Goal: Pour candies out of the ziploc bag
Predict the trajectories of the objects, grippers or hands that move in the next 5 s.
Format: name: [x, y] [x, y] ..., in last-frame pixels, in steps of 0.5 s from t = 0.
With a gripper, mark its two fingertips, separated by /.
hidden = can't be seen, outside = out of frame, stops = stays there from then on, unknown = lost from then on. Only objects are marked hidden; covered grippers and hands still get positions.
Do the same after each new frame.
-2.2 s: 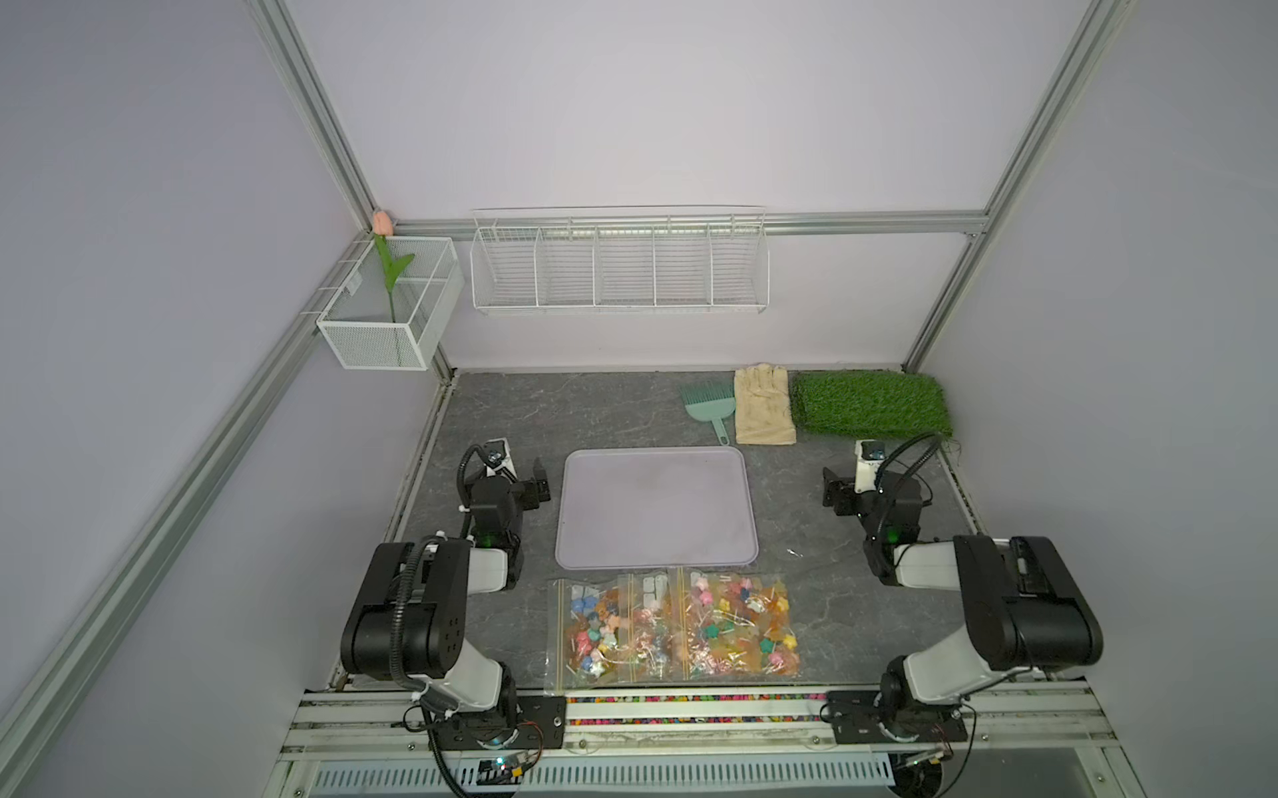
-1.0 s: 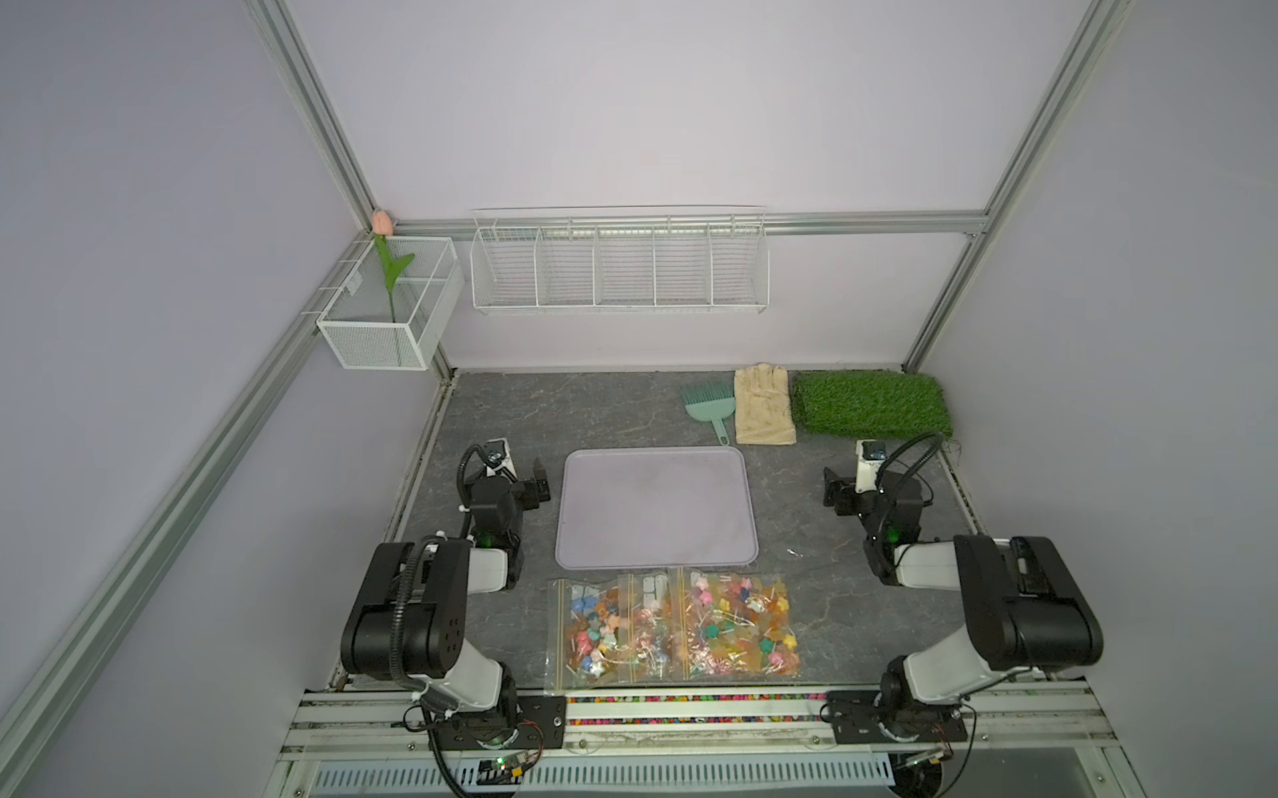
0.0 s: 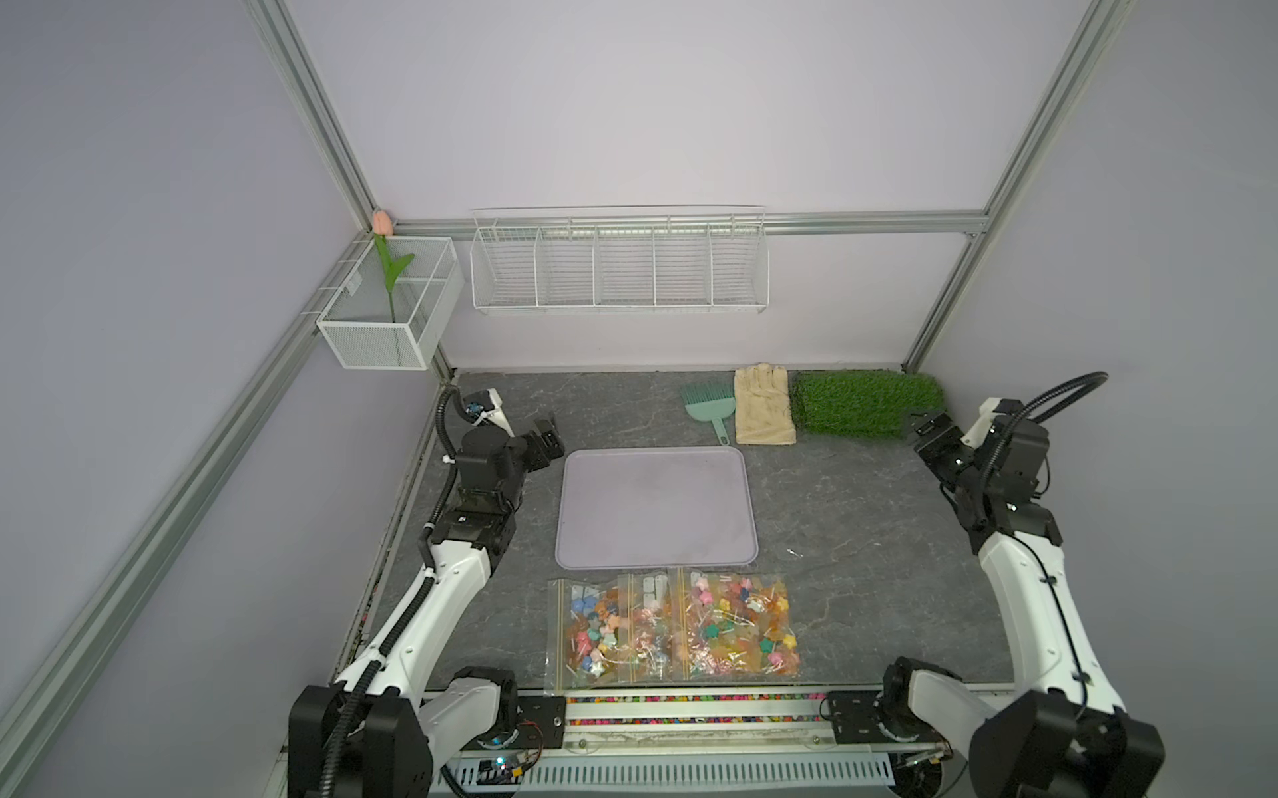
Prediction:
robot's left gripper: [503, 430]/[553, 415] [541, 485]/[584, 467] [551, 561]/[591, 537] [555, 577]/[593, 548] [555, 582]/[593, 553] [556, 582]/[593, 552] [557, 580]/[594, 551] [572, 573]/[604, 550] [614, 568]/[643, 556] stops
robot's right gripper: [915, 413]/[940, 445] [763, 471]/[803, 472] [670, 608]/[719, 579] [665, 632]/[705, 612] [663, 620]/[686, 611] [666, 618]/[678, 614] [672, 617]/[673, 616] [692, 587]/[694, 587] [683, 573]/[704, 568] [672, 566]/[704, 564] [677, 587]/[701, 586]

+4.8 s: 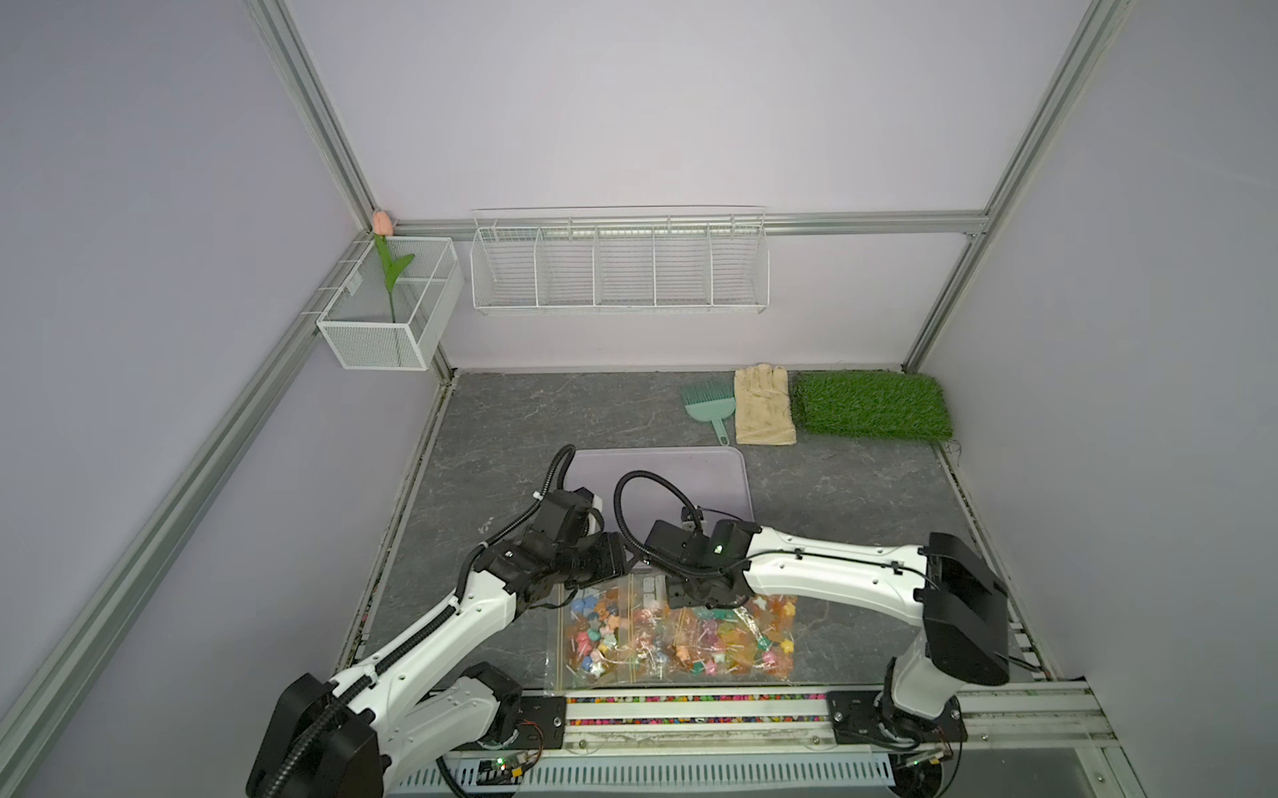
robot's left gripper: [614, 563]/[639, 555] [610, 566]/[635, 558] [609, 567]/[634, 558] [608, 568]/[633, 560] [607, 571]/[632, 563] [619, 570]/[638, 564] [662, 593]/[676, 592] [673, 599]/[686, 598] stops

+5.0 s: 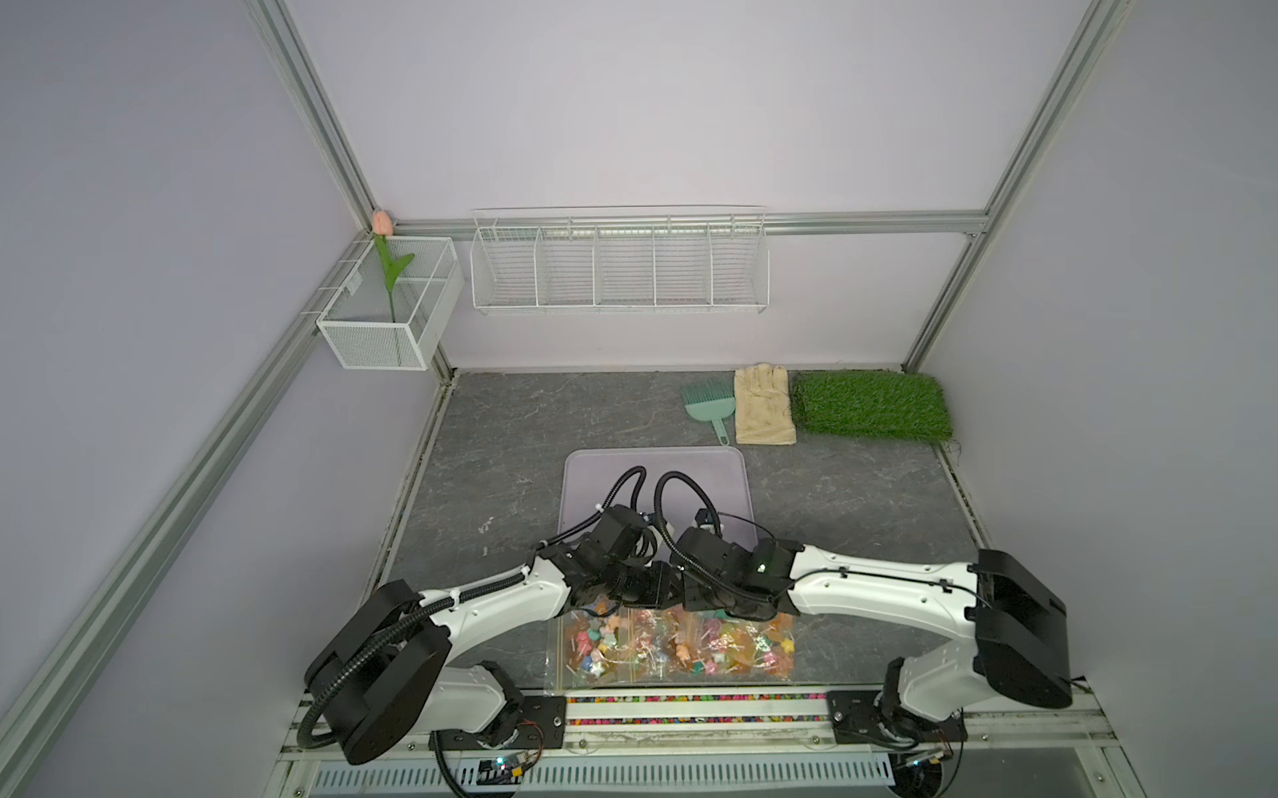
robot's left gripper: [680, 597]/[689, 597] [688, 600]/[690, 600] [680, 596]/[682, 596] [676, 598]/[678, 598] [676, 598]/[678, 598] [675, 597]/[677, 597] [674, 595]/[675, 595] [671, 592]/[672, 592] [662, 587]/[664, 587] [634, 568]/[664, 569] [626, 563]/[658, 563]
robot's right gripper: [688, 583]/[689, 583] [687, 585]/[689, 585] [702, 585]/[703, 585] [678, 584]/[701, 583] [678, 585]/[696, 584] [689, 586]/[690, 586] [706, 582]/[707, 582] [703, 581]/[704, 581] [718, 573]/[719, 573] [702, 572]/[703, 572] [689, 567]/[703, 566]

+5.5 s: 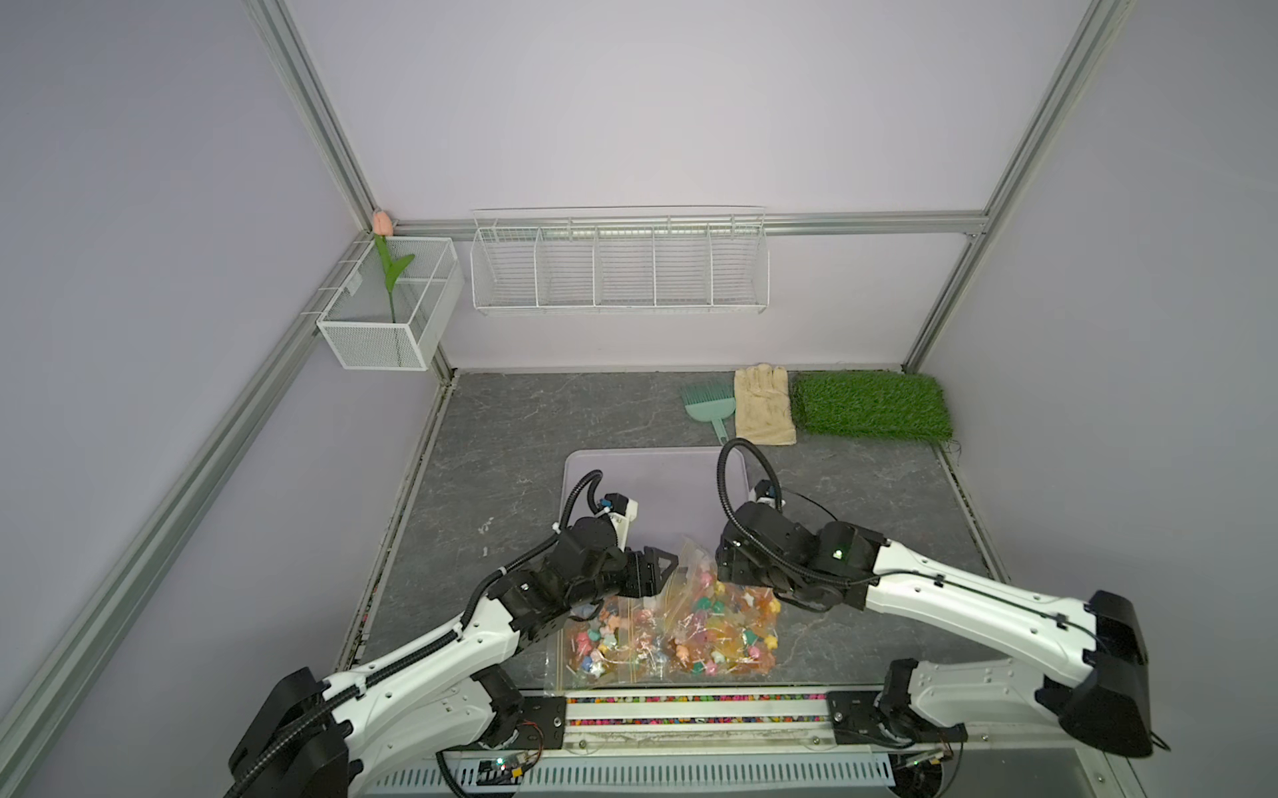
robot's left gripper: [646, 558]/[677, 561] [682, 565]/[711, 573] [680, 582]/[706, 591] [697, 587]/[702, 588] [696, 586]/[698, 586] [695, 584]/[697, 585] [695, 584]/[697, 585] [695, 584]/[697, 585] [696, 578]/[698, 579] stops
robot's right gripper: [716, 552]/[759, 557] [759, 571]/[806, 590] [747, 581]/[794, 599] [744, 584]/[790, 603] [746, 602]/[779, 617] [742, 599]/[764, 610] [748, 597]/[767, 606] [759, 604]/[764, 606] [768, 595]/[769, 596] [778, 589]/[782, 591] [768, 595]/[798, 609]

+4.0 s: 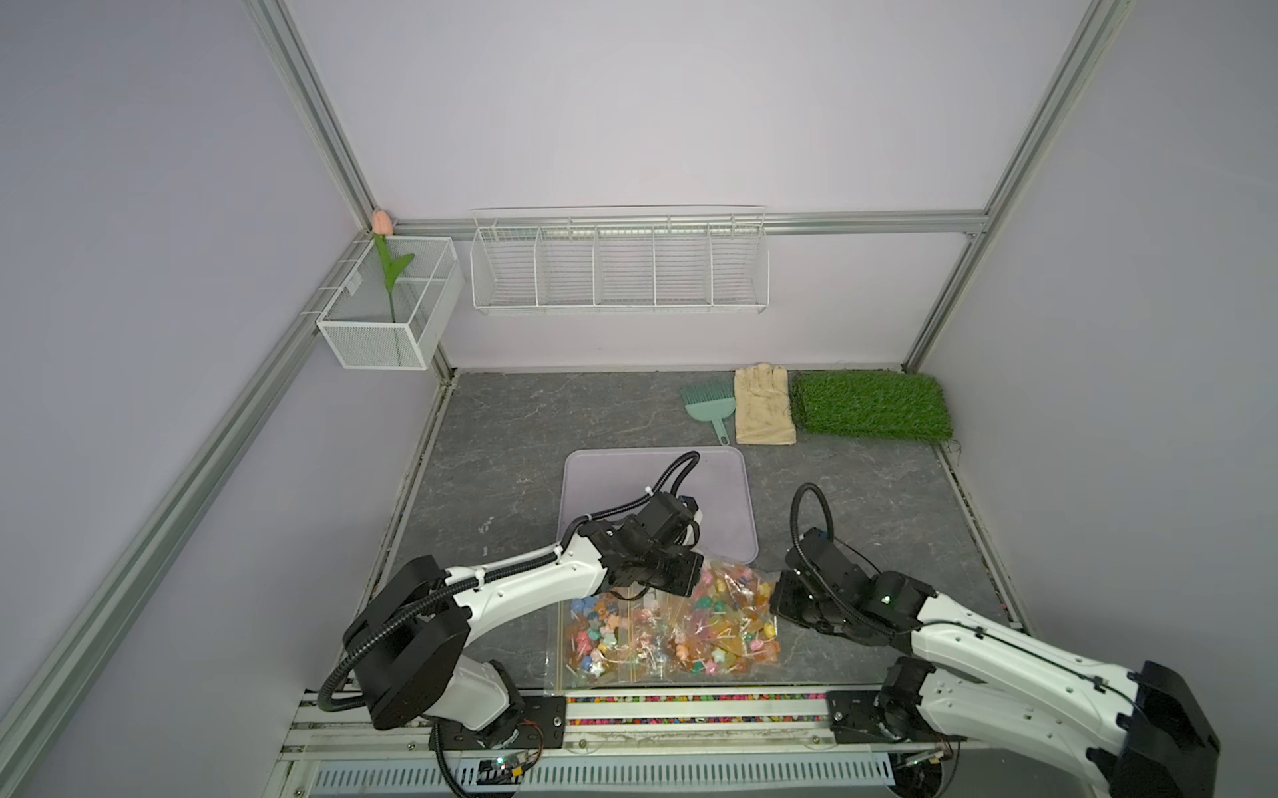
ziploc candy bag with yellow patch: [727, 610] [733, 609] [739, 608] [739, 608] [739, 606] [746, 600] [748, 575] [739, 537] [721, 509] [709, 499] [705, 497]
colorful candies: [733, 610] [739, 610] [745, 610] [745, 610] [745, 608] [750, 602] [752, 578] [743, 541] [724, 513] [711, 503] [702, 502]
robot's left gripper: [696, 578]/[698, 579] [700, 573]/[702, 574] [700, 573]/[703, 574] [700, 575]/[702, 575] [701, 575]/[703, 576] [703, 566]/[705, 567] [697, 543]/[699, 544] [688, 501]/[691, 501] [669, 479]/[671, 479] [662, 479]/[664, 478] [654, 482]/[657, 482]
robot's right gripper: [767, 595]/[769, 596] [778, 589]/[782, 591] [768, 595]/[798, 609] [763, 595]/[783, 604] [771, 597]/[773, 598] [778, 588]/[779, 589] [781, 556]/[782, 557] [766, 521]/[768, 521] [741, 484]/[742, 484] [724, 473]/[725, 473] [716, 463]/[717, 464]

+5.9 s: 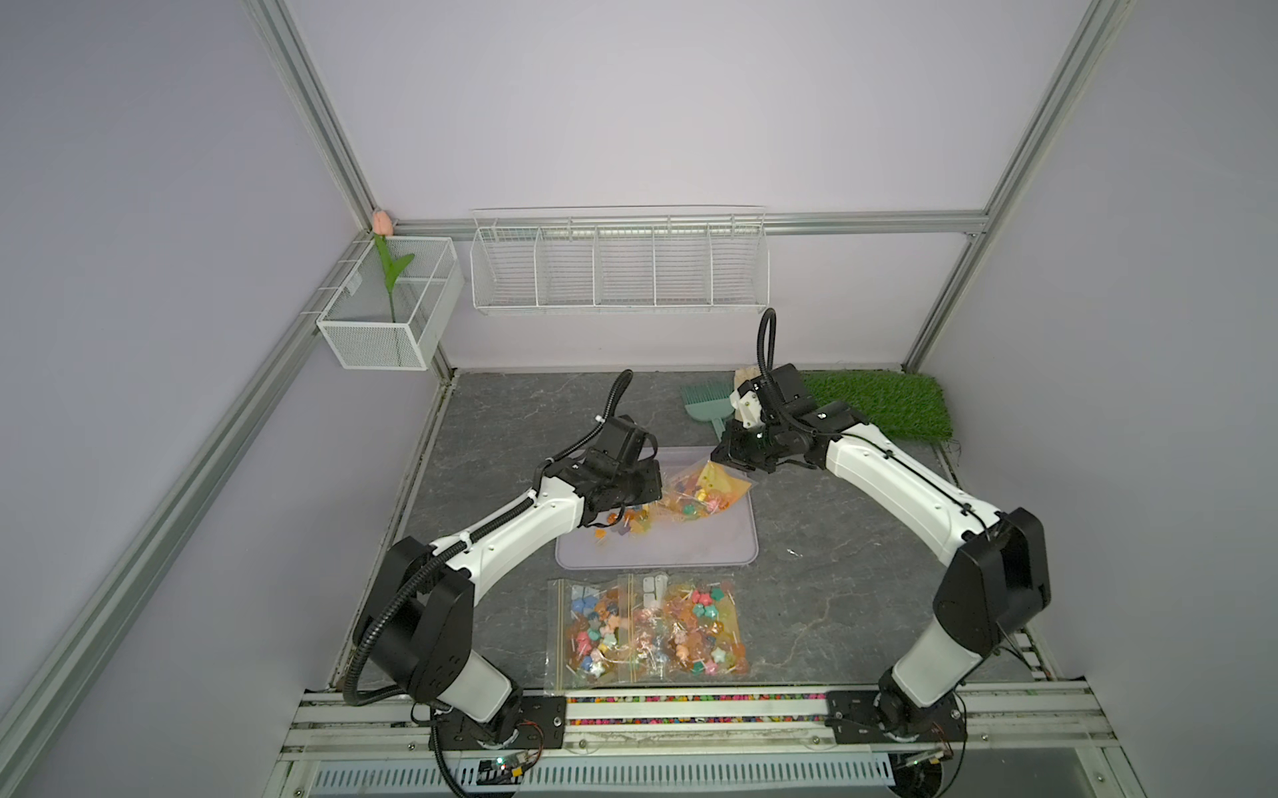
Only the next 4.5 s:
ziploc candy bag with yellow patch: [699, 491] [701, 485] [701, 479] [704, 475] [707, 470] [711, 468] [718, 465] [731, 466] [766, 480] [805, 508]
colorful candies: [681, 501] [675, 505] [665, 509] [659, 512] [656, 515] stops
robot's left gripper: [652, 484]/[654, 484] [651, 485]/[653, 485] [652, 483]/[654, 483] [653, 482]/[655, 482] [660, 482]/[662, 482] [668, 484]/[670, 484] [673, 482]/[675, 482] [678, 478]/[680, 478] [720, 471]/[722, 471] [767, 485]/[769, 486]
robot's right gripper: [711, 452]/[712, 453] [712, 448]/[713, 448] [708, 441]/[709, 442] [708, 435]/[709, 435] [710, 431]/[712, 432] [712, 428]/[713, 429] [713, 425]/[715, 425] [718, 422]/[720, 422] [787, 441]/[788, 442] [841, 486]/[842, 487]

